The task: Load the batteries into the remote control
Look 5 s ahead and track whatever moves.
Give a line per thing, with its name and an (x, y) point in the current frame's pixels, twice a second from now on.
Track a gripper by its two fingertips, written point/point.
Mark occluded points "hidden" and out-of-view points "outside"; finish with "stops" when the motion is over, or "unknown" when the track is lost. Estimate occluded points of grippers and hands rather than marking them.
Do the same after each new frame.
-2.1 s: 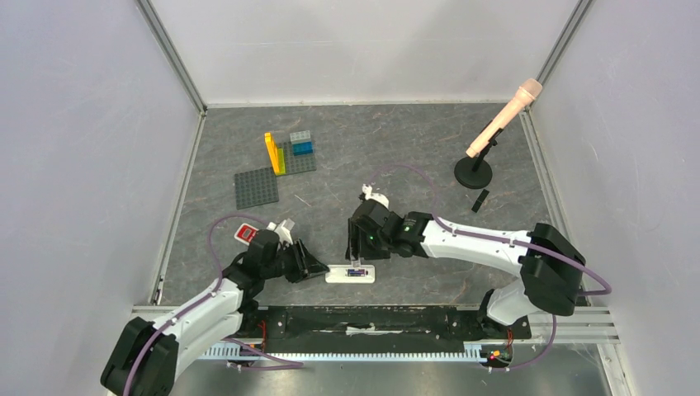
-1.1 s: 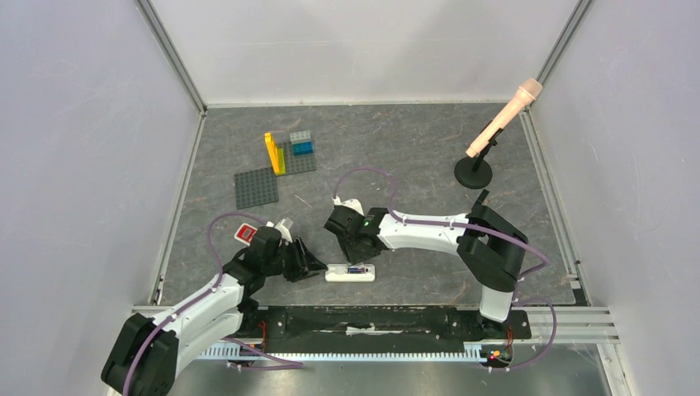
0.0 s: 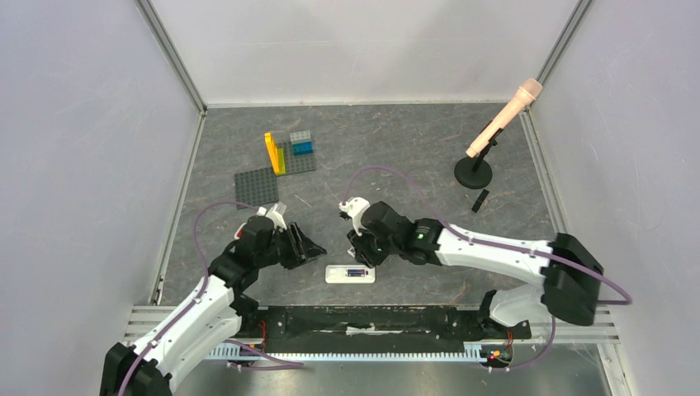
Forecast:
white battery cover: (354, 254) (351, 257) (355, 268) (354, 270) hidden (357, 269) hidden hidden hidden hidden hidden
robot's left gripper: (318, 255)/(325, 251) (323, 247)/(330, 242) (321, 244)/(329, 237) (314, 243)/(323, 236) (292, 237)/(302, 230) (285, 236)/(296, 229) stops
robot's right gripper: (357, 258)/(361, 253) (356, 264)/(357, 256) (360, 272)/(359, 264) (353, 274)/(353, 267) (353, 276)/(353, 269) (354, 270)/(354, 263) (357, 272)/(356, 265) stops

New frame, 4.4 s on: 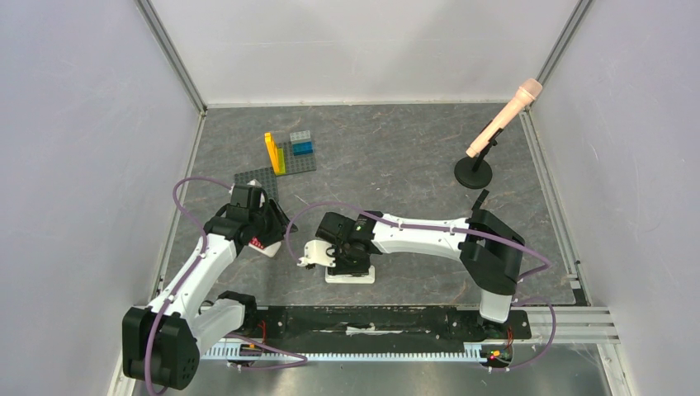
robot's left gripper: (284, 236)/(295, 228) (285, 236)/(296, 228) (285, 236)/(296, 228) (285, 236)/(296, 228) (304, 254)/(315, 247) (312, 265)/(324, 260) (317, 268)/(328, 262) (321, 271)/(332, 266) (321, 272)/(332, 267) (321, 272)/(331, 267) (313, 261)/(325, 256)
robot's right gripper: (357, 274)/(356, 267) (357, 275)/(357, 269) (357, 276)/(357, 270) (355, 277)/(355, 261) (364, 265)/(377, 252) (359, 261)/(377, 258) (358, 268)/(376, 266) (356, 270)/(371, 267) (362, 269)/(369, 267) (365, 270)/(368, 269) (354, 265)/(370, 259)

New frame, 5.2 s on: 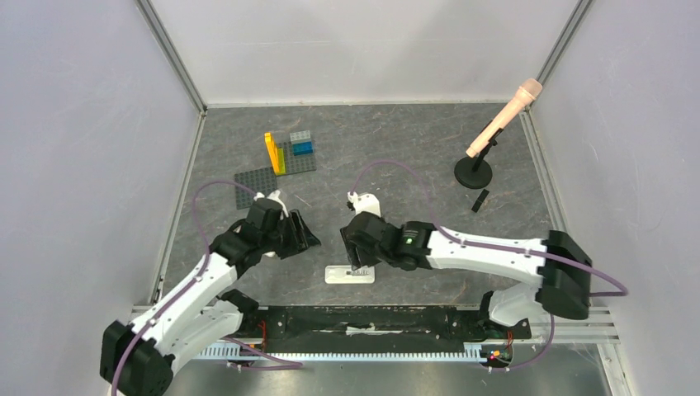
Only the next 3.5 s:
white remote control: (350, 273) (350, 273) (349, 273) (344, 271) (294, 232) (294, 223) stops
white battery cover: (360, 272) hidden hidden hidden hidden hidden hidden (302, 223)
robot's left gripper: (306, 247)/(319, 242) (256, 223)/(273, 216) (248, 230)/(266, 222) (247, 231)/(265, 222) (243, 239)/(262, 231) (242, 242)/(261, 234) (233, 254)/(254, 242) (205, 264)/(227, 254)
robot's right gripper: (350, 257)/(370, 249) (353, 283)/(363, 255) (351, 283)/(355, 257) (346, 276)/(349, 262) (290, 236)/(298, 224) (291, 224)/(304, 212) (296, 231)/(318, 211) (377, 202)/(411, 188)

